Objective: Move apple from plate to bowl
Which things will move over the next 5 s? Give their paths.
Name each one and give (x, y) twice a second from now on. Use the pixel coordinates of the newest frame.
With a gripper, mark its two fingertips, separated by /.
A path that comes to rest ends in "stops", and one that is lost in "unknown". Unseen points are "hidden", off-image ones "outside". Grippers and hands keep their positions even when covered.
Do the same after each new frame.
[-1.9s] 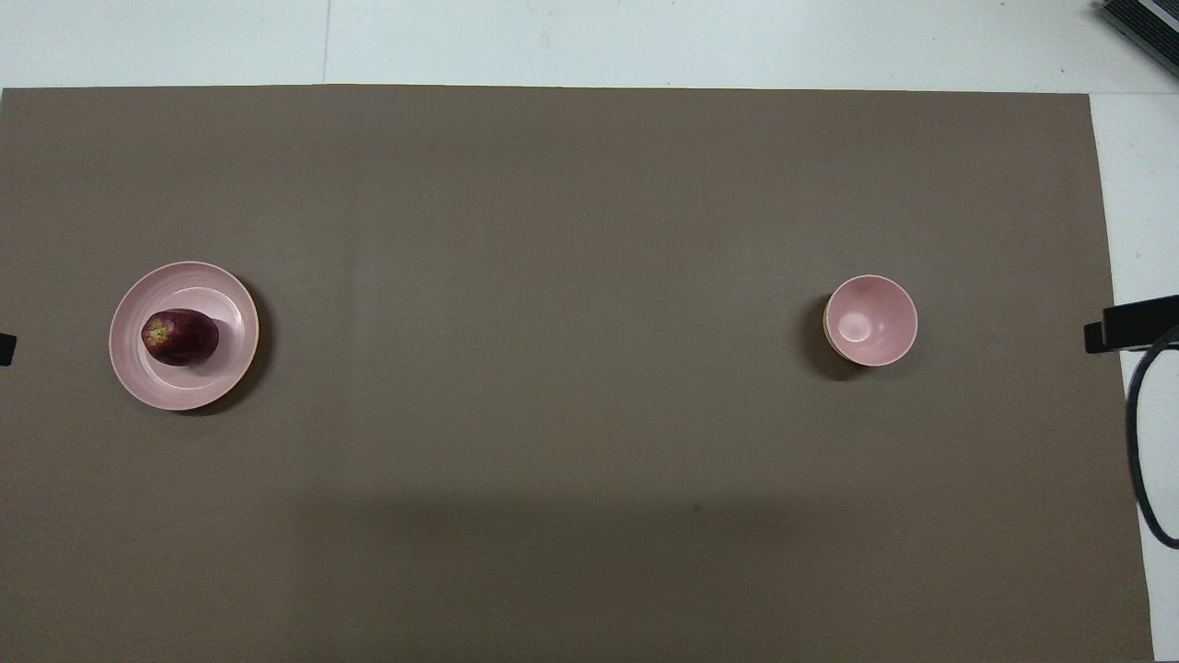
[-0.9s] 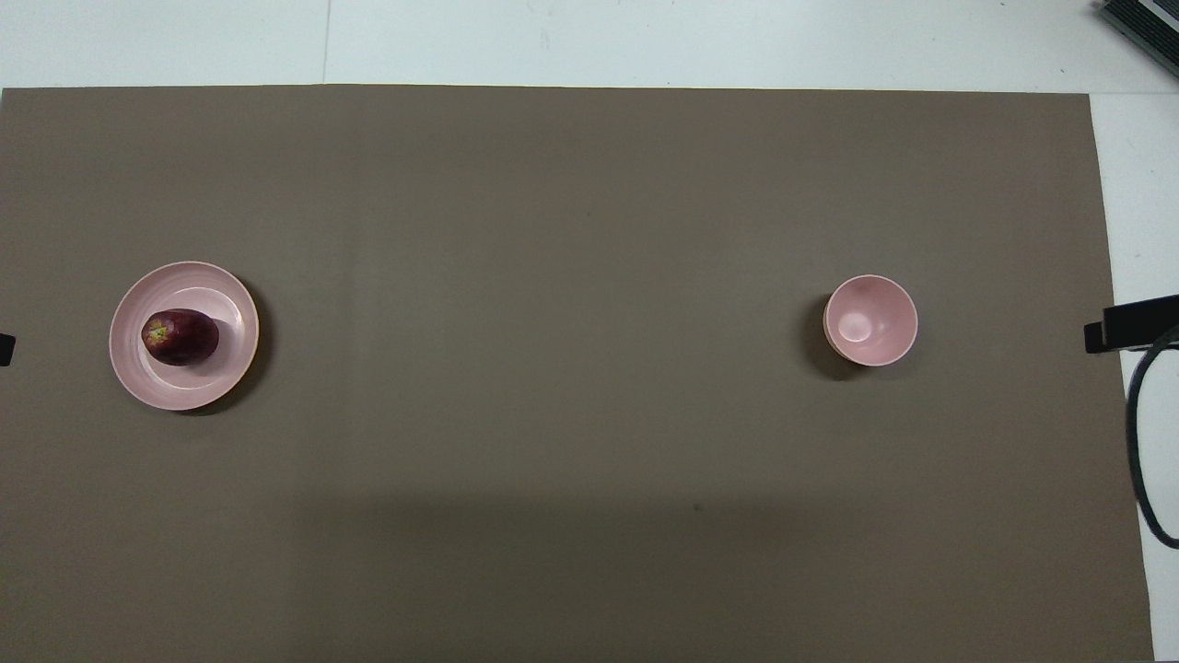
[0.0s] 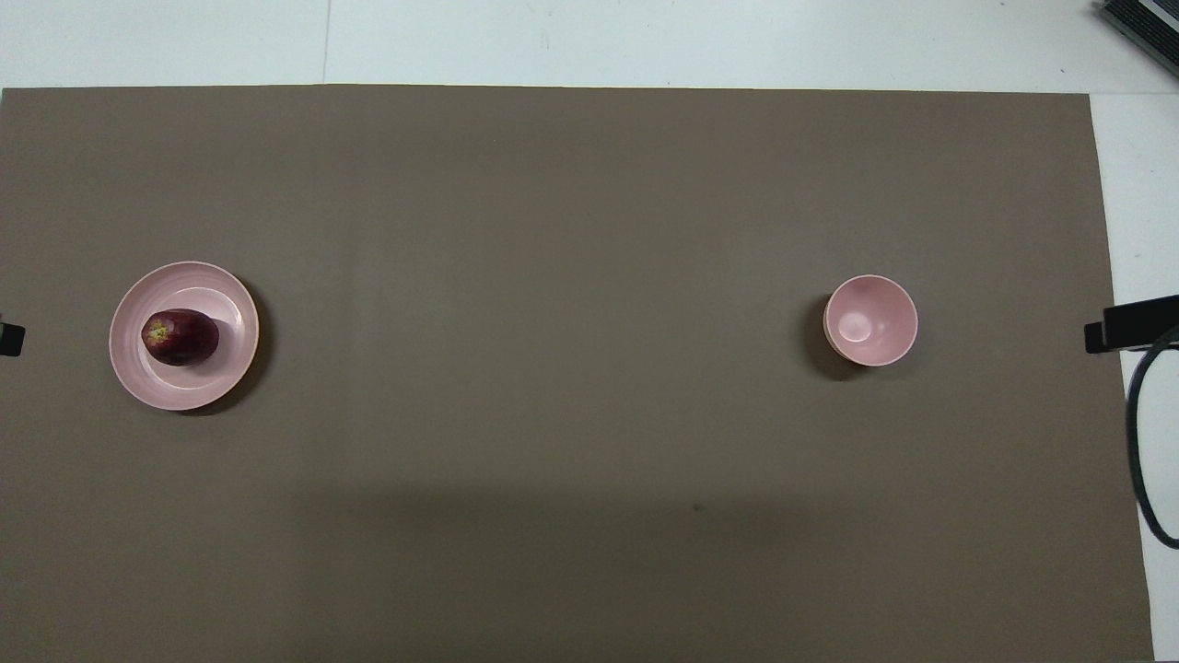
dark red apple: (181, 337) (181, 337) (181, 337) (181, 337) (181, 337) (180, 337) (175, 335) (189, 341) (281, 357) (402, 366) (466, 354)
robot's left gripper: (12, 336)/outside (61, 325)/outside (135, 330)/(46, 324) (156, 331)/(75, 328) (190, 317)/(117, 315) (199, 330)/(129, 331) (195, 327)/(143, 326) (188, 342)/(131, 340) (310, 347)/(256, 348) (424, 356)/(375, 361) (490, 339)/(445, 350)
robot's right gripper: outside/(1095, 339) outside/(1095, 339) outside/(1095, 339) outside/(1095, 339) outside/(1095, 339) outside/(1095, 339) outside/(1095, 339) outside/(1095, 339) outside/(1101, 340) outside/(1105, 349) (1042, 319)/(945, 299)

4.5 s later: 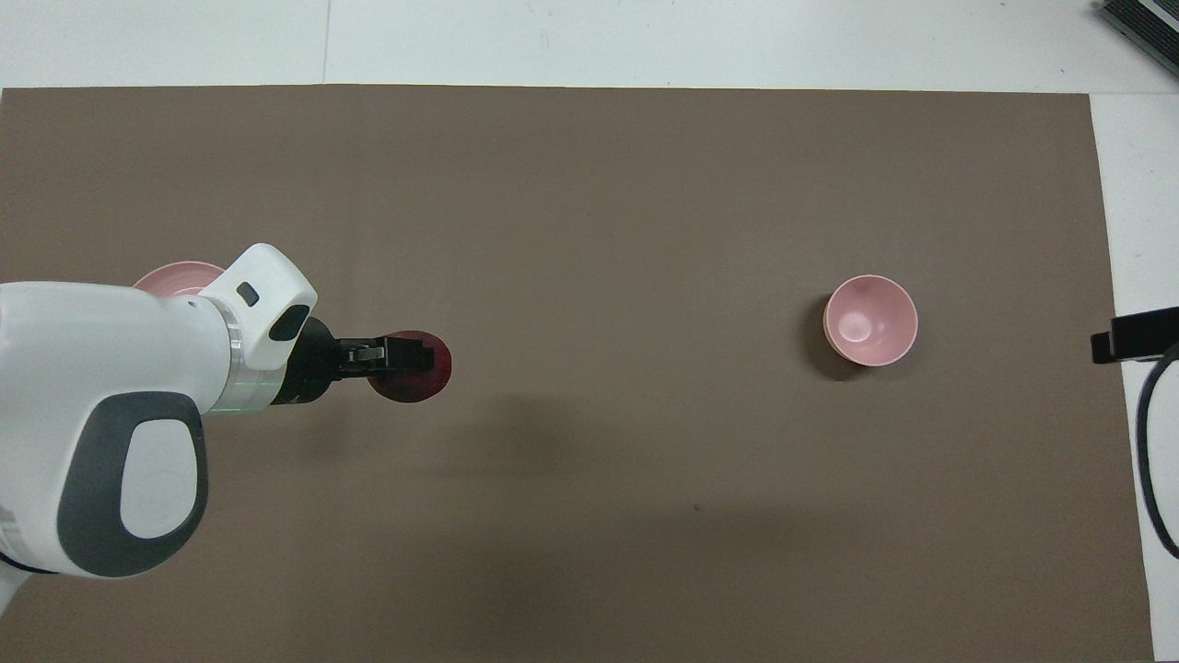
dark red apple: (409, 367) (470, 353) (525, 344) (556, 349) (574, 348) (577, 348) (583, 351) (589, 357) stops
robot's left gripper: (429, 355)/(381, 361) (494, 337)/(449, 348) (542, 329)/(496, 341) (574, 338)/(527, 350) (594, 336)/(546, 350) (594, 334)/(546, 350) (600, 337)/(552, 353) (606, 342)/(559, 358) stops
robot's right gripper: outside/(1103, 350) (1029, 315)/(934, 294) (880, 309)/(807, 263) (764, 337)/(713, 263) (682, 351)/(644, 269) (670, 378)/(635, 293) (635, 396)/(611, 308) (607, 404)/(585, 317) (604, 409)/(581, 322) (602, 410)/(580, 324) (597, 399)/(578, 330)

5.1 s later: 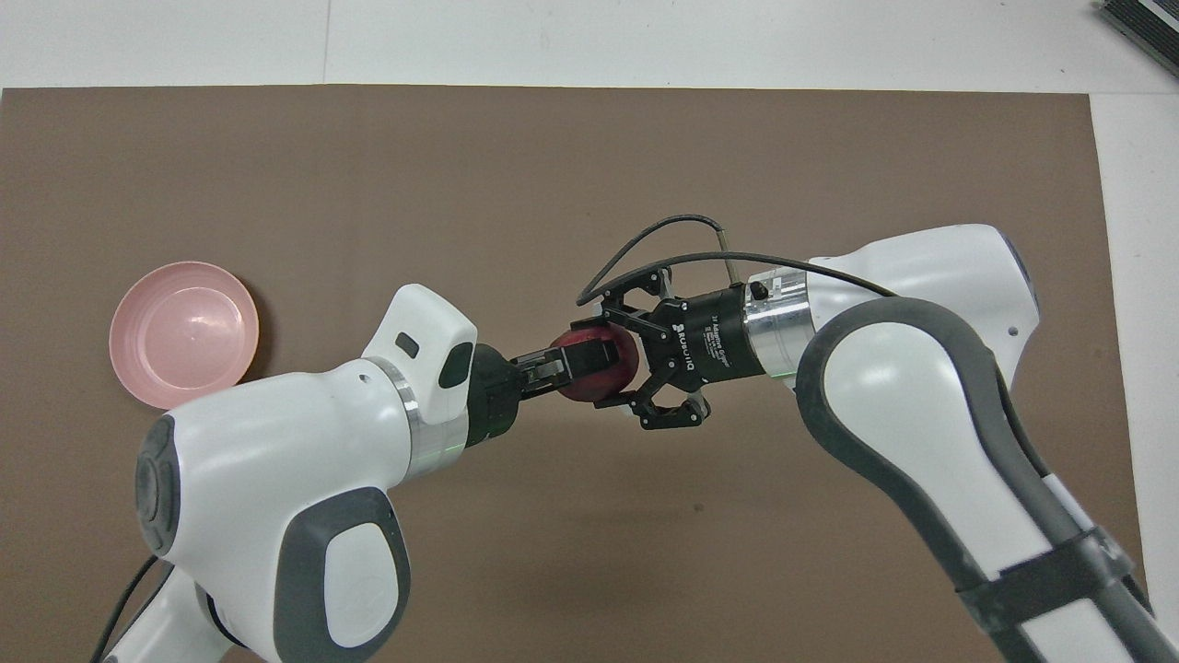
dark red apple: (595, 363) (592, 365) (615, 364) (714, 366) (839, 368) (869, 316) (875, 316) (878, 321) (876, 324) stops
robot's left gripper: (611, 348)/(563, 364) (613, 337)/(550, 359) (596, 334)/(532, 358) (449, 346)/(382, 367) (351, 333)/(273, 340) (230, 307)/(135, 301) (73, 331)/outside (62, 334)/outside (67, 334)/outside (67, 335)/outside (62, 342)/outside
robot's right gripper: (598, 398)/(577, 330) (596, 401)/(574, 333) (613, 404)/(588, 337) (713, 397)/(684, 334) (854, 386)/(811, 352) (893, 305)/(838, 301) (899, 308)/(846, 313) (906, 313)/(854, 318) (903, 316)/(852, 322) stops

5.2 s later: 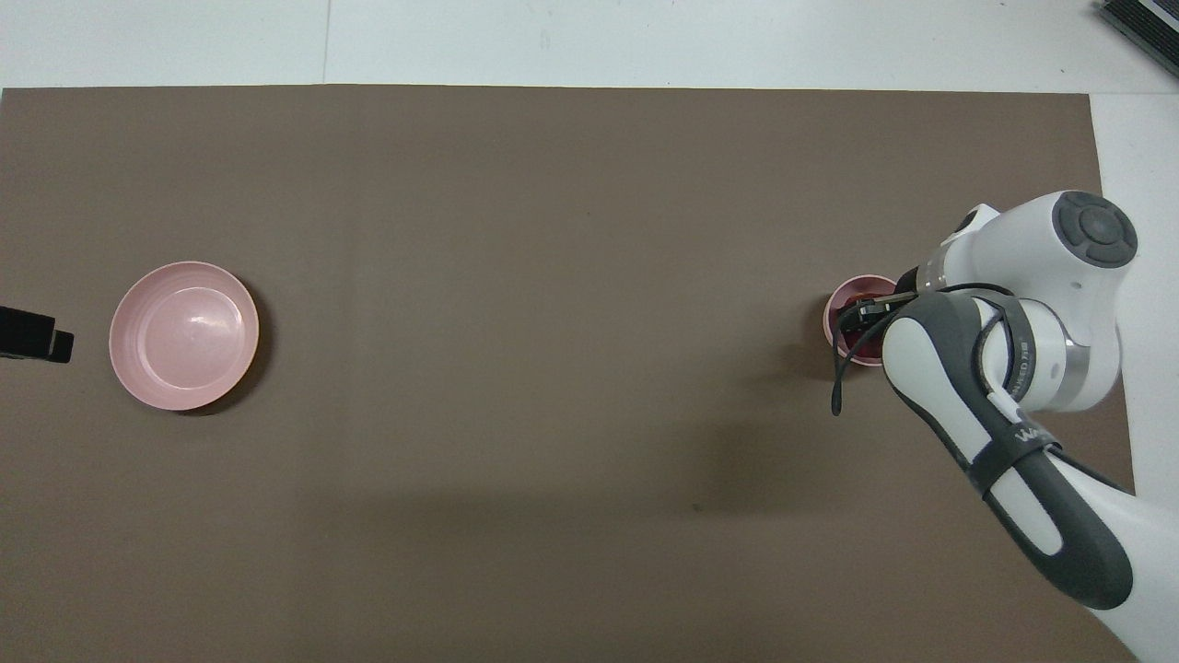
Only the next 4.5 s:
robot's right gripper: (895, 319)/(845, 325) (892, 320)/(842, 326) (899, 318)/(839, 325) (924, 279)/(858, 286) (979, 256)/(903, 264) (1091, 279)/(995, 281) (1133, 320)/(1028, 316) outside/(1083, 333) outside/(1086, 355) outside/(1089, 357)

